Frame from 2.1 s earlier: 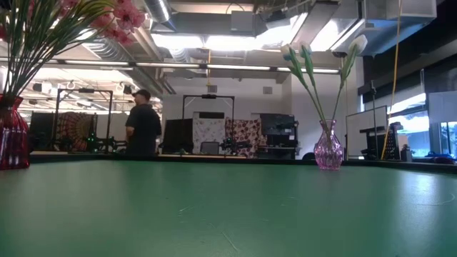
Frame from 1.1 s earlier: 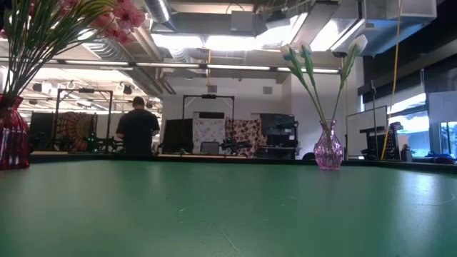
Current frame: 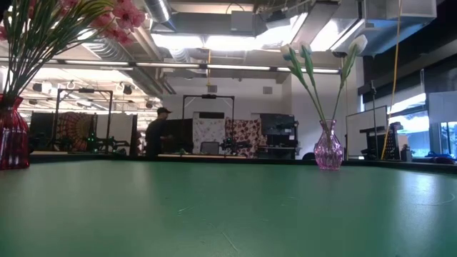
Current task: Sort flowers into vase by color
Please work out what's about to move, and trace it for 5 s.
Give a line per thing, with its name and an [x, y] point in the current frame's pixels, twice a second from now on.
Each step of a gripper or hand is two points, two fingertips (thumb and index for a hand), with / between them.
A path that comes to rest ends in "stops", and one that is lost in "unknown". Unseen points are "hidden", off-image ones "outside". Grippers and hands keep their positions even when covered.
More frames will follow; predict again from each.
hand on the left: [171, 136]/[174, 138] [182, 137]/[185, 139] [194, 138]/[197, 140] [205, 139]/[207, 142] [205, 146]/[206, 149] [197, 150]/[196, 153] [195, 151]/[193, 153] [192, 151]/[189, 153] [192, 150]/[189, 152] [199, 149]/[198, 152] [205, 149]/[206, 152]
hand on the right: outside outside outside outside [212, 149]/[210, 151] [212, 150]/[211, 152] [208, 151]/[206, 153] [202, 151]/[199, 153] [196, 149]/[193, 151] [202, 148]/[200, 151] [209, 149]/[207, 152]

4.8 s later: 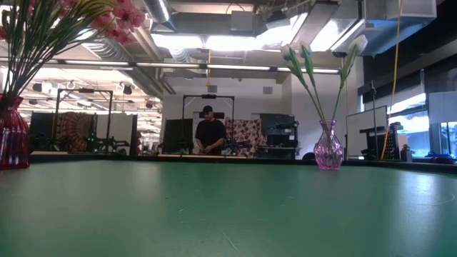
hand on the left: [204, 149]/[204, 152] [206, 150]/[208, 152] [202, 150]/[202, 152] [194, 150]/[193, 153] [188, 150]/[185, 152] [191, 149]/[188, 152] [191, 149]/[189, 152] [191, 149]/[190, 152] [193, 147]/[191, 149] [199, 141]/[198, 144] [202, 138]/[201, 141]
hand on the right: [206, 148]/[205, 151] [212, 150]/[211, 152] [208, 150]/[206, 152] [208, 152]/[205, 153] [207, 152]/[204, 153] [209, 151]/[207, 153] [209, 151]/[207, 153] [208, 151]/[206, 153] [210, 150]/[208, 153] [207, 144]/[205, 147] [205, 137]/[202, 139]

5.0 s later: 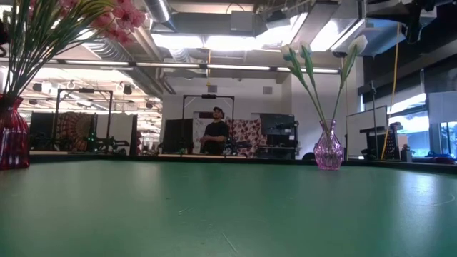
right gripper: [365, 16]/[367, 15] [362, 14]/[364, 11] [349, 86]/[351, 84] [346, 84]/[348, 82] [343, 82]/[345, 80] [352, 58]/[354, 55] [360, 79]/[359, 72] [363, 101]/[358, 91] stops
hand on the left: [202, 138]/[201, 141] [204, 141]/[206, 143] [189, 131]/[187, 133] [200, 131]/[199, 133] [210, 131]/[212, 134] [221, 135]/[223, 138] [233, 136]/[236, 138] [241, 138]/[244, 141] [254, 147]/[255, 150] stops
hand on the right: [205, 137]/[202, 139] [206, 142]/[204, 142] [215, 138]/[213, 141] [216, 138]/[214, 140] [216, 138]/[215, 140] outside outside outside outside outside [282, 149]/[285, 151]

